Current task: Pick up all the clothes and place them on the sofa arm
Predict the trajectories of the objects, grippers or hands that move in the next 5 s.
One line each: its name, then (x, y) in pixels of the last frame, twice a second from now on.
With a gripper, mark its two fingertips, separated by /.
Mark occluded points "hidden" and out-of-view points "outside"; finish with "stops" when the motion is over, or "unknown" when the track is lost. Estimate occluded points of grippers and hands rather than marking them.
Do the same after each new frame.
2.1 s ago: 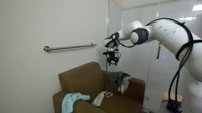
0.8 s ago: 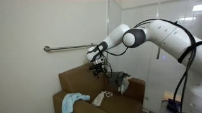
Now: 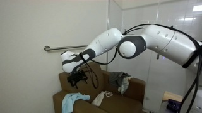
light blue cloth: (72, 101) (72, 101) (71, 101) (70, 101) (70, 101) (71, 101) (78, 98) (96, 84) (101, 75) (102, 68) (106, 62)
gripper: (87, 83)/(78, 87) (76, 91)/(66, 96) (73, 97)/(65, 101) (70, 97)/(67, 99) (70, 98)/(70, 98) (71, 98)/(70, 98) (79, 92)/(78, 92) (96, 72)/(96, 72) (104, 67)/(104, 67) (104, 59)/(103, 59) (107, 52)/(107, 52)

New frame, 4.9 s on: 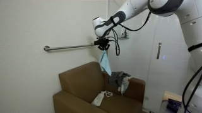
light blue cloth: (105, 62) (112, 61) (119, 62) (122, 63) (122, 63) (125, 62) (128, 62) (127, 70) (126, 78) stops
gripper: (106, 53)/(106, 53) (114, 51)/(114, 51) (121, 53)/(120, 53) (123, 53)/(123, 53) (123, 54)/(123, 54) (126, 53)/(126, 53) (128, 54)/(128, 54) (129, 54)/(126, 53) (129, 53)/(125, 52) (125, 55)/(120, 55) (120, 56)/(114, 57)

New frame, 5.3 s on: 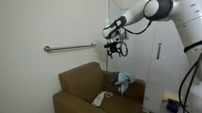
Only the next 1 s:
gripper: (120, 57)/(113, 58) (124, 57)/(116, 60) (132, 53)/(125, 56)

